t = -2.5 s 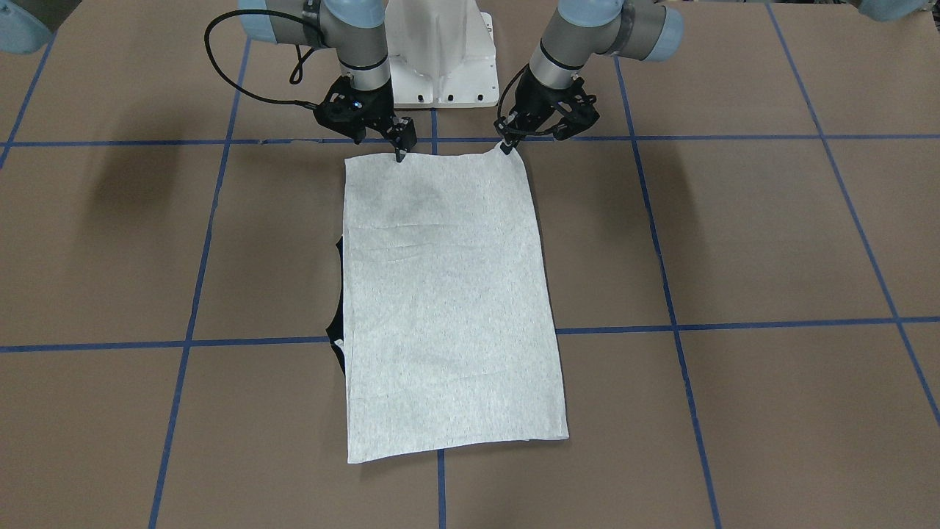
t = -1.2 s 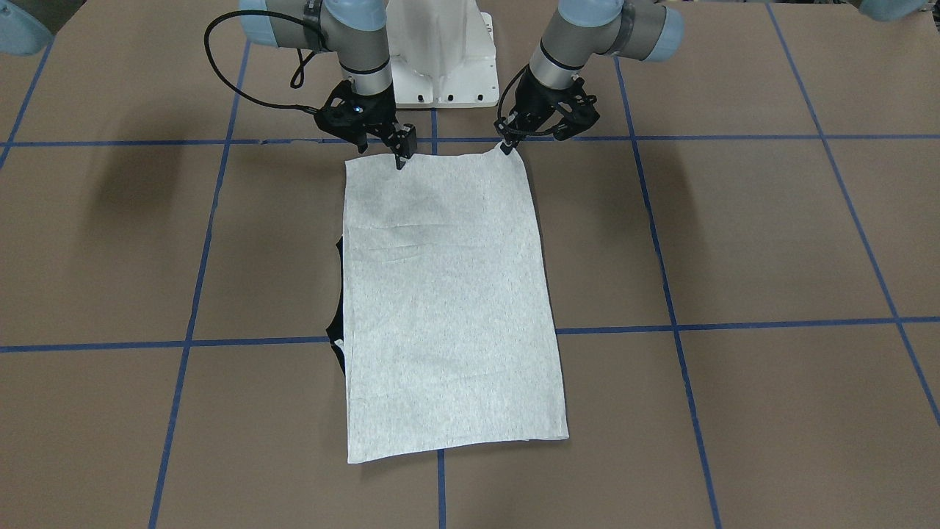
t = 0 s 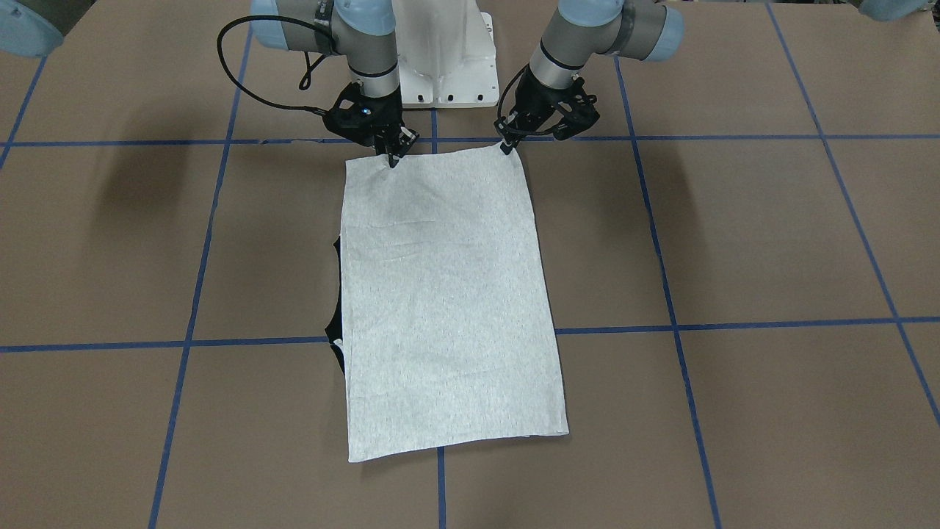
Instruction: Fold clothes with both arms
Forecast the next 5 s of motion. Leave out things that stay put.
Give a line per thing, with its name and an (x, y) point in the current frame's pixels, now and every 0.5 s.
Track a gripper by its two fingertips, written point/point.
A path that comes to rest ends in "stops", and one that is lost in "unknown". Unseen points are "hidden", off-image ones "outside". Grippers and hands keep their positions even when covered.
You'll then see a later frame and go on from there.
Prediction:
light grey garment with black stripes: (449, 303) (448, 296) (447, 286) (448, 238) (449, 231) (450, 241) (452, 259) (454, 274) (454, 277) stops
robot's left gripper: (505, 153)/(504, 153) (501, 150)/(501, 151) (497, 126)/(496, 126) (487, 74)/(486, 74) (490, 75)/(489, 75) (503, 113)/(501, 113) (518, 162)/(517, 162) (524, 175)/(523, 175) (531, 200)/(530, 200) (533, 224)/(532, 224) (539, 252)/(538, 253)
robot's right gripper: (392, 164)/(383, 161) (392, 156)/(390, 155) (387, 138)/(385, 137) (391, 97)/(389, 96) (386, 115)/(384, 114) (387, 145)/(385, 144) (382, 189)/(379, 188) (390, 224)/(388, 223) (398, 241)/(396, 240) (403, 258)/(401, 257) (407, 271)/(405, 269)

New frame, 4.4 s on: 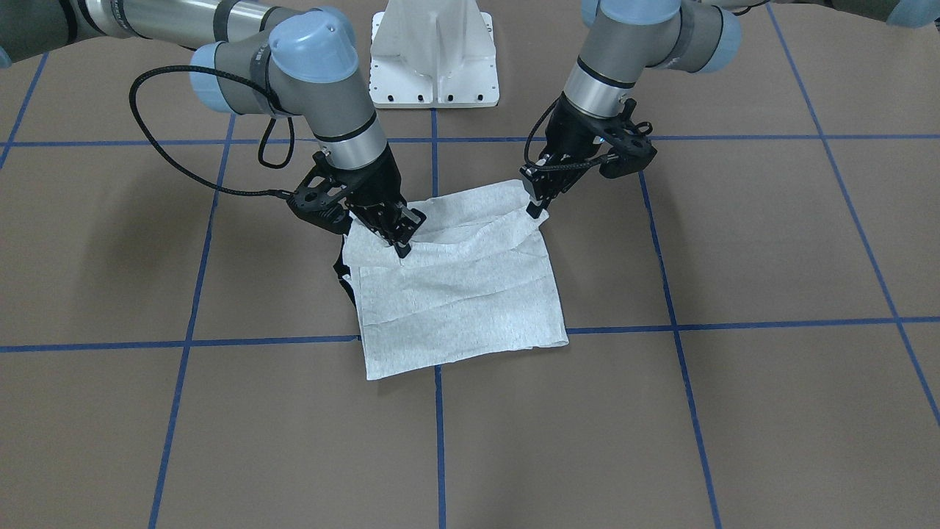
robot's left gripper: (533, 215)/(532, 215) (537, 248)/(536, 249) (542, 260)/(541, 261) (541, 269)/(540, 269) (552, 276)/(544, 280) (575, 275)/(553, 285) (534, 242)/(511, 250) (510, 225)/(487, 231) (520, 229)/(499, 236) (521, 222)/(501, 229) (521, 215)/(501, 221)
robot's right gripper: (403, 254)/(401, 253) (404, 266)/(402, 265) (415, 289)/(412, 288) (416, 296)/(413, 295) (427, 303)/(403, 292) (436, 302)/(392, 284) (439, 298)/(394, 282) (437, 298)/(391, 282) (428, 301)/(382, 285) (424, 304)/(378, 288) (421, 307)/(375, 290)

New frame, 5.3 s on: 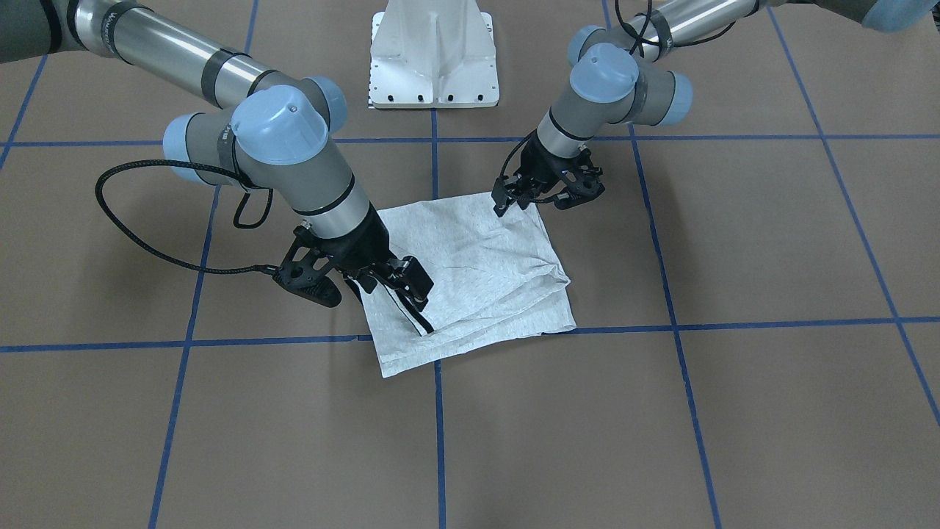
robot's left gripper: (518, 208)/(496, 214) (533, 190)/(494, 197) (611, 214)/(566, 216) (769, 235)/(716, 232) outside/(874, 204) outside/(924, 185) outside outside outside stops
robot's right gripper: (420, 307)/(374, 291) (386, 302)/(340, 286) (293, 292)/(241, 283) (167, 280)/(108, 281) (17, 246)/outside outside outside outside outside outside outside

